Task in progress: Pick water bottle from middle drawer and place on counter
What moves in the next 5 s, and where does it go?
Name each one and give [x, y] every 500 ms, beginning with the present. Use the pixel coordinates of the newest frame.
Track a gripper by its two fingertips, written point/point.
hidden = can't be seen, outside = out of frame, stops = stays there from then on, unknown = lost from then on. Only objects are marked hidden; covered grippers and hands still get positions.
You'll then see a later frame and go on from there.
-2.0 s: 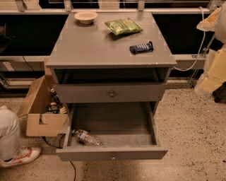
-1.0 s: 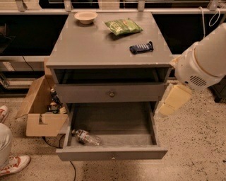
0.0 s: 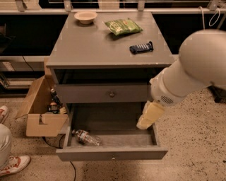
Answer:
robot gripper with yellow fingers: [139, 128]/[150, 82] [122, 133]/[133, 93] [113, 136]/[124, 100] [107, 138]/[118, 105] [101, 139]/[112, 108] [95, 138]/[106, 111] [89, 138]/[100, 114] [86, 139]/[97, 117] [83, 140]/[93, 119] [82, 143]/[93, 123] [83, 145]/[93, 125]

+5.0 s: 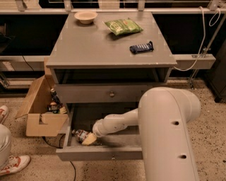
clear plastic water bottle: [87, 138] [87, 135] [88, 134] [88, 132] [91, 129] [95, 126] [96, 124] [96, 119] [94, 112] [91, 104] [88, 99]
robot gripper with yellow fingers: [83, 145]/[93, 125] [84, 140]/[90, 128] [85, 139]/[90, 129] [86, 137]/[90, 127] [90, 134]/[94, 123] [93, 131]/[97, 120] [95, 130]/[98, 119] [96, 125]/[99, 113] [94, 118]/[97, 105] [92, 111]/[93, 97] [89, 106]/[90, 91]

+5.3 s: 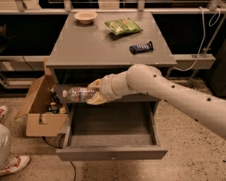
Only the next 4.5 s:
clear plastic water bottle: [86, 95] [90, 81] [91, 66] [89, 52] [87, 43] [86, 38] [87, 38] [88, 38] [89, 39] [91, 40]
robot gripper with yellow fingers: [87, 102]/[88, 87] [91, 89]/[93, 73] [92, 74]/[94, 58] [89, 60]/[92, 44] [86, 50]/[90, 36] [85, 44]/[90, 31] [85, 43]/[91, 32] [85, 44]/[91, 33] [86, 44]/[91, 33] [86, 47]/[94, 27]

